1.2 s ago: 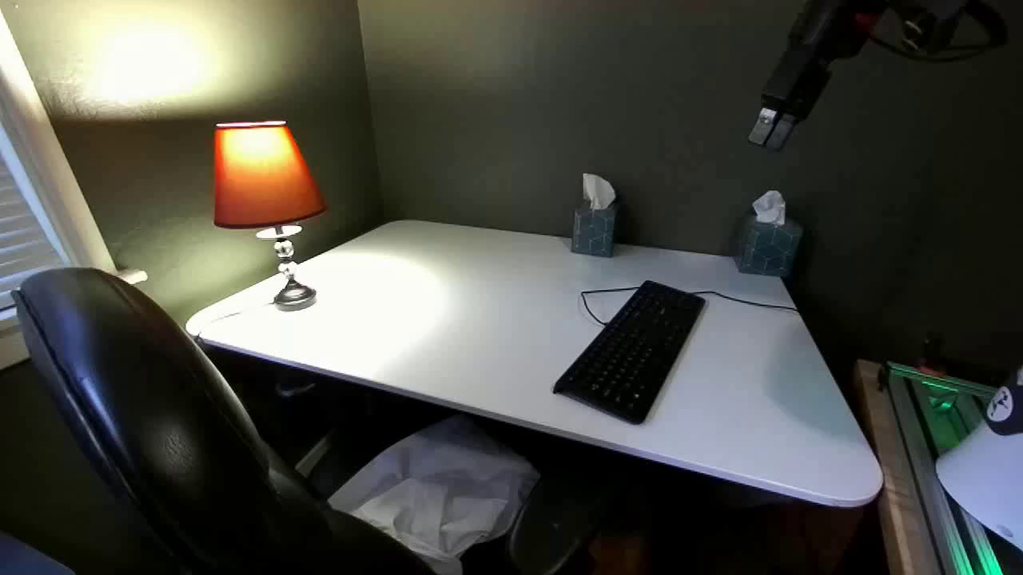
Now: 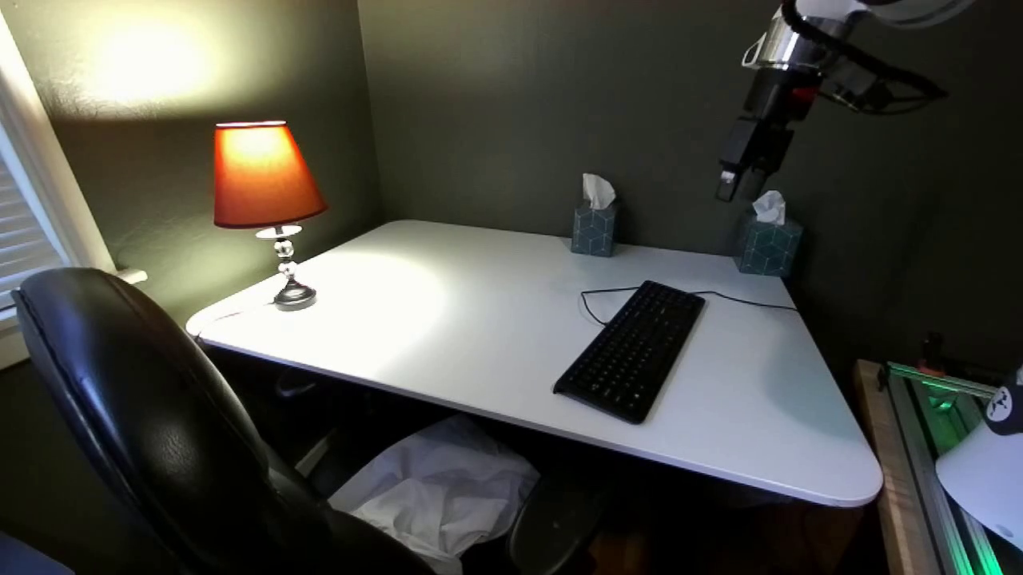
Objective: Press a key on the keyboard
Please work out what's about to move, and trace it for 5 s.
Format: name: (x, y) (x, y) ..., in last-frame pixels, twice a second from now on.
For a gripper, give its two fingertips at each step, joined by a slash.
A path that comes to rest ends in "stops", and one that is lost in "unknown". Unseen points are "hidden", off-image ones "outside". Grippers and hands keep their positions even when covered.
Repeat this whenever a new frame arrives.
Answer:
gripper: (747, 200)/(724, 202) (723, 240)/(695, 244) (716, 272)/(684, 276) (707, 304)/(691, 306) (688, 315)/(687, 315) (679, 324)/(679, 324) (678, 332)/(677, 333) (679, 335)/(678, 335) stops

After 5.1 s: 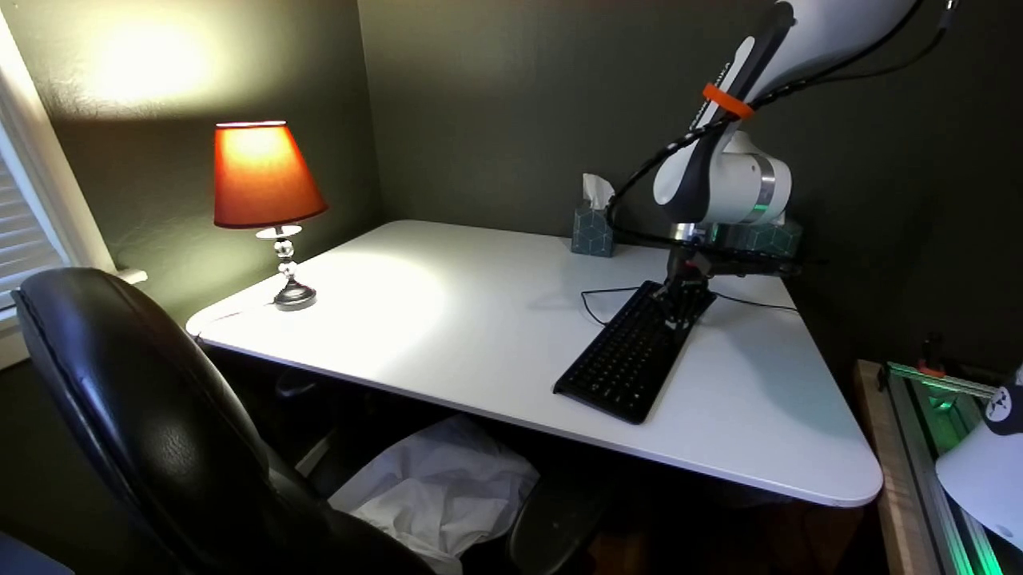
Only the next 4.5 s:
gripper: (673, 340)/(672, 340) (672, 341)/(672, 341) (671, 341)/(671, 341) (671, 341)/(671, 341) (671, 341)/(670, 341) (668, 337)/(668, 337) (667, 331)/(658, 332) (685, 312)/(657, 319) (696, 287)/(662, 298) (707, 267)/(674, 280)

